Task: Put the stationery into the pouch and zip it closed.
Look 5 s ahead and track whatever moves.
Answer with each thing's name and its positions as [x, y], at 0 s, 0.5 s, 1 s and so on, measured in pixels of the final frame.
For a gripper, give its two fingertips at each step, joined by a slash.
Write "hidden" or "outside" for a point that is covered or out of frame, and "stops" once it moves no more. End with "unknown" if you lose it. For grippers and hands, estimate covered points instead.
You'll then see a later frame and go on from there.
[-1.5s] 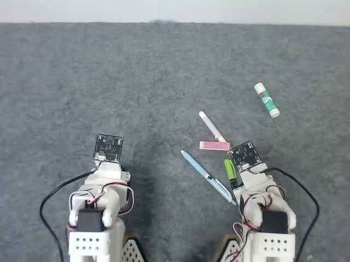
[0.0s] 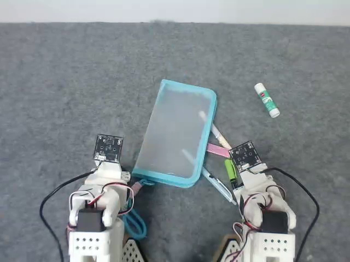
blue-trimmed mesh zipper pouch: [176, 133] [176, 133] [176, 133] [176, 133] [176, 133] [176, 133] [176, 133] [176, 133] [176, 130] [175, 125] [175, 119]
left gripper: [111, 165]/[116, 166] [111, 165]/[116, 166] [111, 165]/[116, 166] [111, 165]/[116, 166] [111, 165]/[116, 166] [115, 166]/[121, 167] [110, 166]/[115, 167] [93, 154]/[98, 155] [84, 134]/[89, 135] [81, 136]/[86, 136] [78, 137]/[84, 137]
right gripper: [238, 174]/[244, 171] [228, 178]/[234, 175] [219, 182]/[223, 178] [214, 183]/[219, 179] [233, 171]/[238, 169] [221, 162]/[226, 159] [208, 157]/[214, 152] [190, 166]/[201, 157] [176, 174]/[191, 163] [181, 161]/[196, 151] [185, 148]/[201, 140]

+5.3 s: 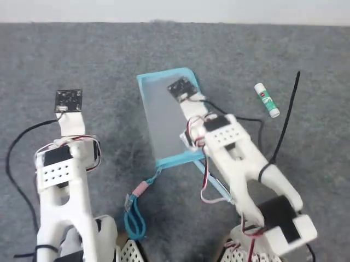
blue-trimmed mesh zipper pouch: [174, 116] [171, 111] [168, 107] [166, 104] [166, 103] [167, 101] [169, 97] [171, 93] stops
pink pencil lead case: hidden hidden hidden [191, 148] hidden hidden hidden hidden [207, 138] stops
left gripper: [77, 138]/[82, 137] [79, 138]/[84, 137] [81, 138]/[86, 137] [81, 138]/[87, 137] [84, 137]/[89, 137] [83, 138]/[88, 138] [77, 138]/[83, 138] [72, 139]/[78, 138] stops
right gripper: [188, 141]/[205, 133] [184, 141]/[201, 133] [180, 142]/[197, 133] [181, 139]/[198, 132] [173, 143]/[191, 136] [169, 145]/[187, 139] [173, 143]/[191, 137] [178, 140]/[194, 135] [171, 141]/[188, 137] [167, 141]/[185, 140] [168, 140]/[185, 141]

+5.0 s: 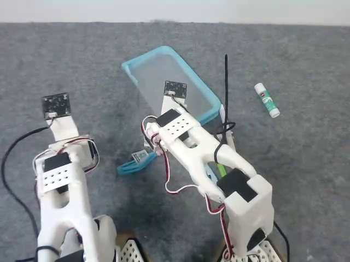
blue-trimmed mesh zipper pouch: [172, 91] [171, 91] [171, 89] [172, 94] [174, 99] [175, 101] [175, 102] [176, 103] [176, 103] [168, 97] [173, 98]
left gripper: [72, 138]/[77, 137] [72, 138]/[77, 137] [72, 138]/[77, 137] [72, 138]/[77, 137] [72, 138]/[78, 137] [91, 138]/[105, 141] [115, 138]/[138, 146] [139, 138]/[172, 151] [141, 130]/[177, 142] [129, 123]/[168, 133] [121, 123]/[161, 130]
right gripper: [168, 140]/[185, 141] [165, 139]/[181, 142] [169, 139]/[176, 140] [176, 140]/[180, 138] [184, 146]/[188, 143] [185, 147]/[189, 144] [185, 147]/[189, 143] [185, 146]/[189, 143] [183, 144]/[187, 141] [180, 147]/[184, 144] [191, 143]/[195, 140]

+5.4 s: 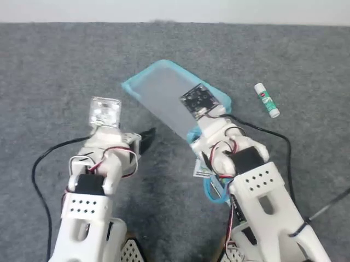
blue-trimmed mesh zipper pouch: [177, 99] [171, 103] [167, 103] [174, 104] [173, 104] [171, 102] [169, 100] [167, 101] [168, 101] [174, 99] [221, 116]
left gripper: [114, 123]/[155, 128] [125, 139]/[172, 144] [120, 128]/[167, 134] [114, 125]/[161, 132] [121, 126]/[167, 137] [125, 127]/[170, 140] [126, 128]/[171, 141] [124, 128]/[170, 141] [120, 127]/[167, 139] [115, 126]/[162, 135] [109, 125]/[157, 134]
right gripper: [200, 140]/[203, 136] [182, 143]/[186, 140] [182, 146]/[185, 143] [196, 146]/[199, 143] [190, 146]/[194, 143] [185, 143]/[189, 140] [181, 138]/[185, 135] [178, 143]/[182, 139] [179, 147]/[183, 144] [187, 149]/[191, 146] [191, 151]/[195, 148]

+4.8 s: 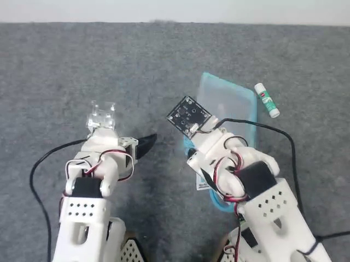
blue-trimmed mesh zipper pouch: [223, 115] [219, 116] [215, 111] [218, 112] [218, 111] [215, 116] [216, 114] [216, 116] [218, 117] [216, 120] [212, 124]
left gripper: [109, 126]/[157, 134] [108, 125]/[156, 134] [108, 125]/[156, 134] [108, 125]/[156, 134] [127, 128]/[173, 141] [129, 128]/[176, 143] [131, 129]/[177, 144] [136, 131]/[180, 148] [135, 138]/[180, 148] [138, 135]/[178, 149] [140, 135]/[169, 147]
right gripper: [193, 153]/[197, 150] [189, 148]/[193, 145] [176, 136]/[180, 133] [182, 146]/[186, 142] [185, 142]/[189, 139] [184, 149]/[188, 146] [185, 149]/[189, 145] [185, 149]/[189, 146] [186, 152]/[190, 149] [183, 159]/[187, 155] [177, 170]/[181, 166]

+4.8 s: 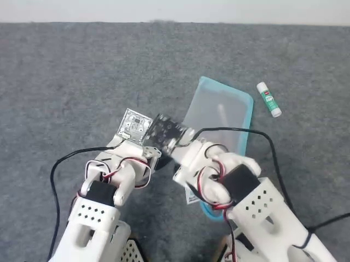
blue-trimmed mesh zipper pouch: [213, 123] [212, 124] [203, 119] [193, 113] [189, 114] [188, 116] [189, 114] [190, 109] [192, 107] [193, 109] [194, 109]
left gripper: [140, 134]/[174, 149] [141, 137]/[161, 145] [131, 130]/[152, 135] [120, 124]/[144, 124] [110, 121]/[136, 120] [90, 121]/[116, 118] [86, 122]/[115, 119] [97, 122]/[131, 124] [108, 123]/[147, 128] [114, 124]/[153, 131] [119, 125]/[156, 135]
right gripper: [179, 168]/[183, 164] [175, 172]/[179, 169] [181, 169]/[187, 163] [188, 165]/[195, 158] [188, 169]/[199, 158] [179, 179]/[193, 166] [179, 175]/[189, 164] [185, 160]/[192, 153] [189, 149]/[193, 146] stops

